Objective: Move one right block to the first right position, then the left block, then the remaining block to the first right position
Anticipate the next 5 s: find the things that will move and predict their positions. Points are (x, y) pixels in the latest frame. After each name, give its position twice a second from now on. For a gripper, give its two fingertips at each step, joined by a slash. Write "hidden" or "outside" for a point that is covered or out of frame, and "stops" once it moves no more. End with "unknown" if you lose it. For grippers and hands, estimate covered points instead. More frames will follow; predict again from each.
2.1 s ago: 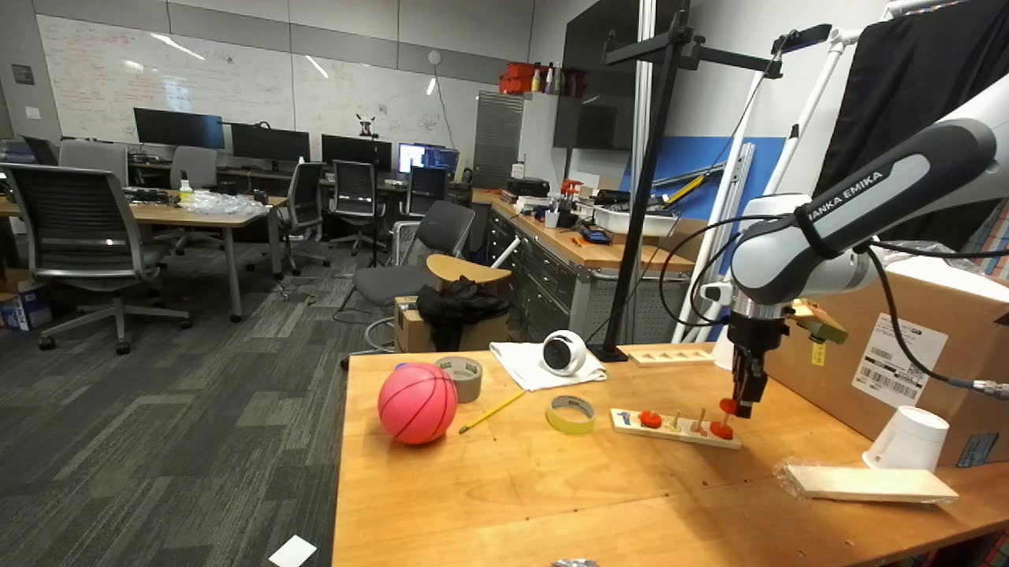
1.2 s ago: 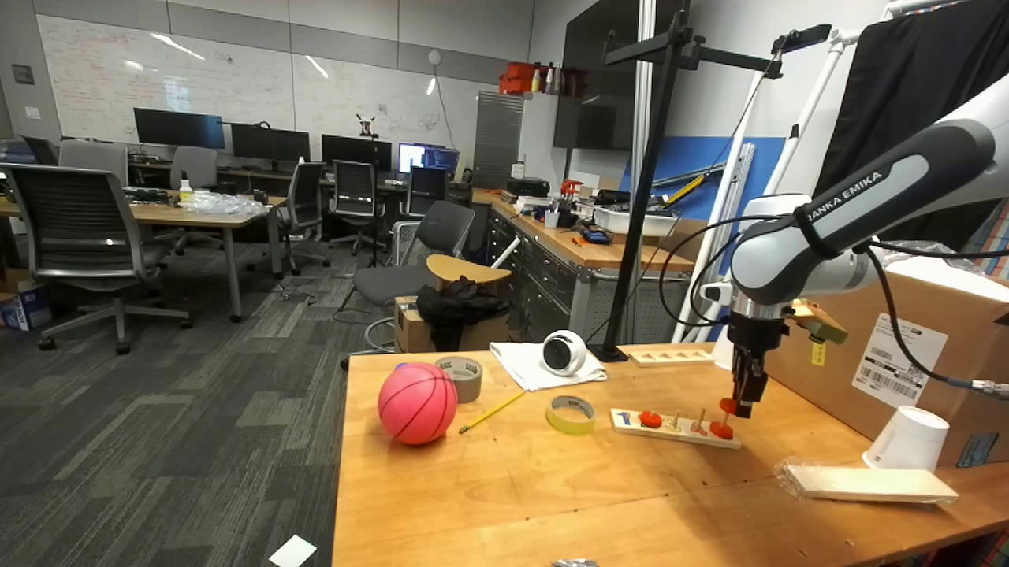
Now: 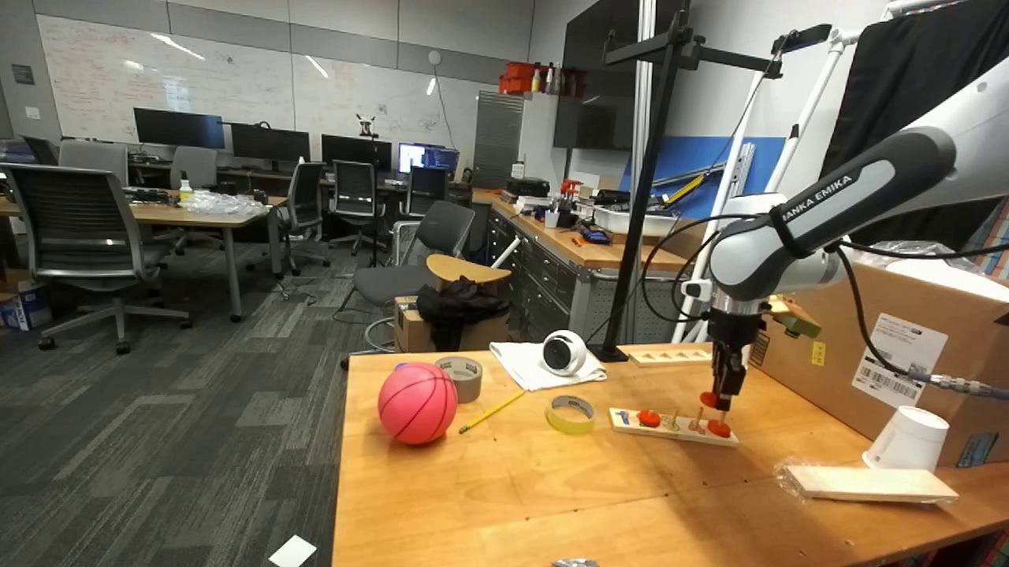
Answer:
red disc block: (711, 400) (696, 394) (686, 385) (684, 378) (700, 380) (717, 390) (726, 398) stops
gripper: (719, 398)/(723, 409) (705, 394)/(709, 405) (689, 380)/(693, 391) (691, 373)/(695, 383) (707, 377)/(711, 387) (725, 387)/(730, 398) (738, 396)/(743, 407) (733, 399)/(739, 410) (729, 398)/(734, 409) stops

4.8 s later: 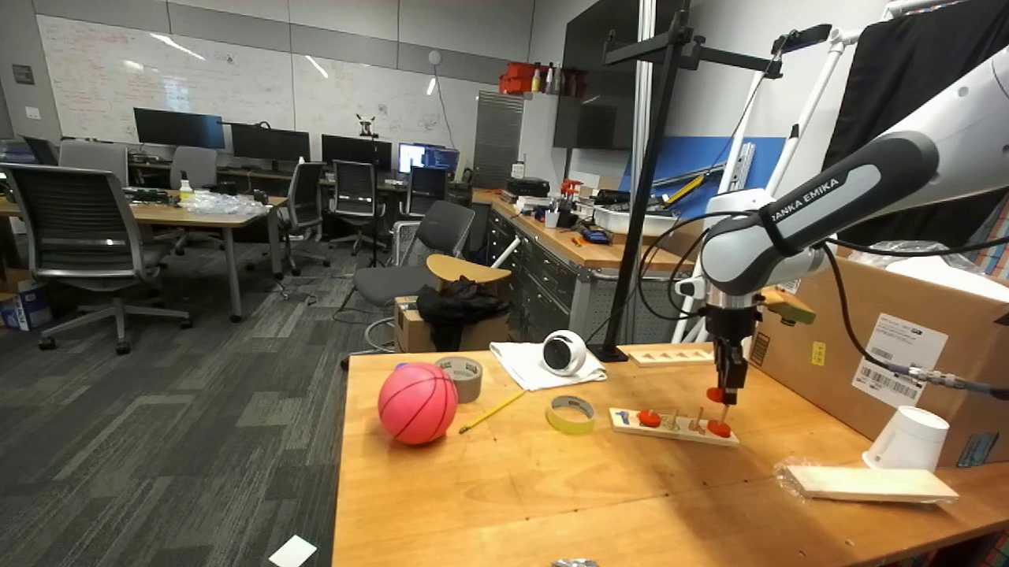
gripper: (726, 392)/(730, 403) (732, 393)/(737, 403) (743, 404)/(748, 416) (740, 408)/(745, 420) (741, 402)/(746, 414) (732, 393)/(736, 405) (730, 392)/(734, 403) (731, 392)/(734, 403) (740, 396)/(744, 407) (740, 400)/(744, 412) (730, 401)/(734, 412)

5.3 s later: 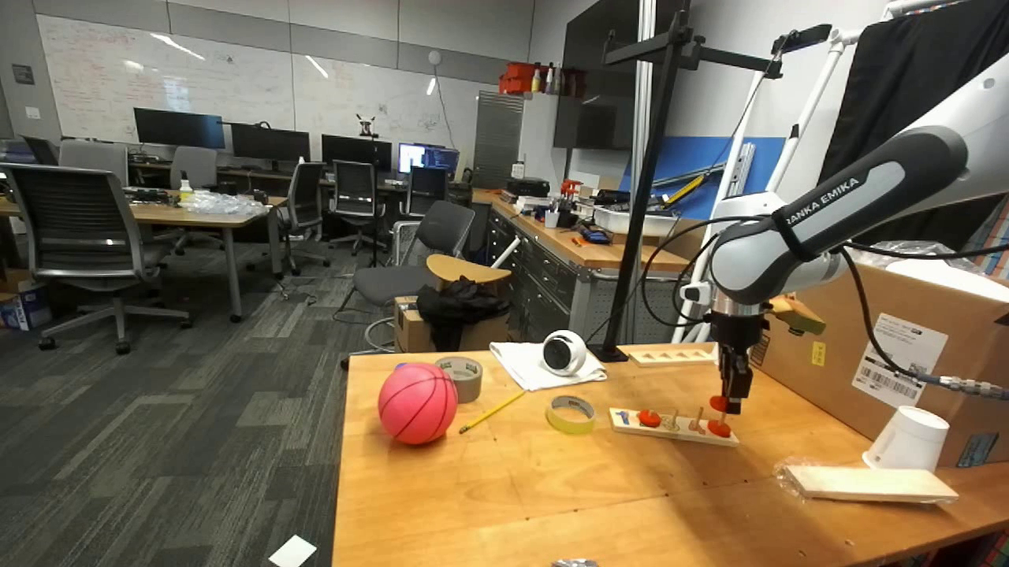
red disc block: (721, 403) (725, 404) (738, 406) (737, 410) (734, 420) stops
gripper: (730, 401)/(734, 412) (733, 401)/(737, 412) (750, 403)/(754, 415) (745, 407)/(750, 421) (705, 366)/(714, 392) (663, 371)/(674, 397) (659, 386)/(671, 409) (657, 390)/(670, 412) (647, 395)/(664, 422) (664, 405)/(680, 435) (664, 401)/(679, 431)

